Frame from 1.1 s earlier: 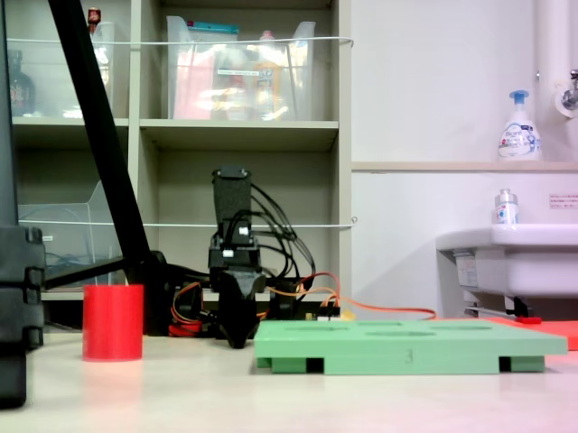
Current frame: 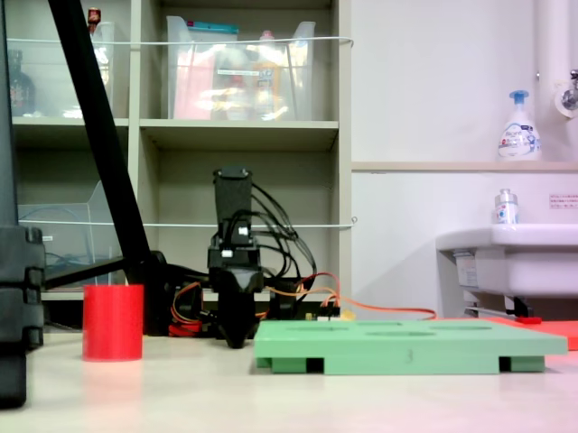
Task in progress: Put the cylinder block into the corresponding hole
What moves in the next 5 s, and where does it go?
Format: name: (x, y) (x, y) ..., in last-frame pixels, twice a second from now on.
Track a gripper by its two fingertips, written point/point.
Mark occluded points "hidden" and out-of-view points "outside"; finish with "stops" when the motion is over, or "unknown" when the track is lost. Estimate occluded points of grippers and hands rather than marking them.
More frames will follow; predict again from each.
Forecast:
red cylinder block: (113, 323) (113, 323) (113, 323) (113, 323) (113, 323) (114, 323) (110, 324) (107, 324) (103, 325) (99, 326) (144, 247)
black robot gripper: (234, 346)/(238, 346) (178, 295)/(183, 296) (134, 264)/(160, 268) (113, 282)/(165, 287) (101, 307)/(147, 313) (92, 309)/(138, 315) (87, 308)/(131, 312) (81, 306)/(124, 310) (76, 304)/(117, 308) (73, 308)/(113, 311) (108, 237)/(163, 234)

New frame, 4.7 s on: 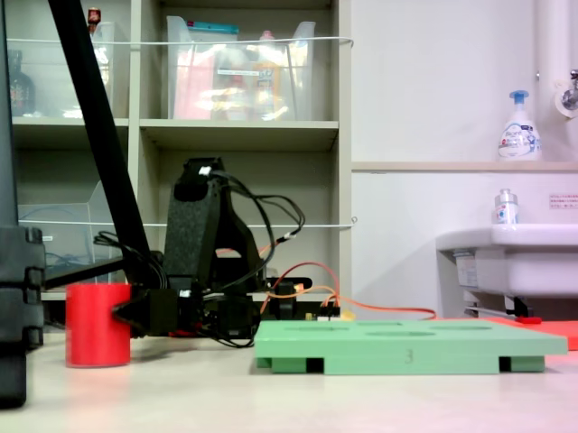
red cylinder block: (98, 326) (175, 195) (312, 229) (430, 261) (461, 280) (459, 291) (463, 301) (463, 318) (460, 322) stops
black robot gripper: (71, 309)/(112, 312) (133, 189)/(198, 182) (286, 219)/(341, 221) (418, 248)/(463, 257) (453, 268)/(494, 276) (450, 279)/(492, 288) (455, 291)/(496, 299) (434, 305)/(495, 312) (404, 231)/(447, 233) (273, 161)/(287, 161) (217, 267)/(224, 267)

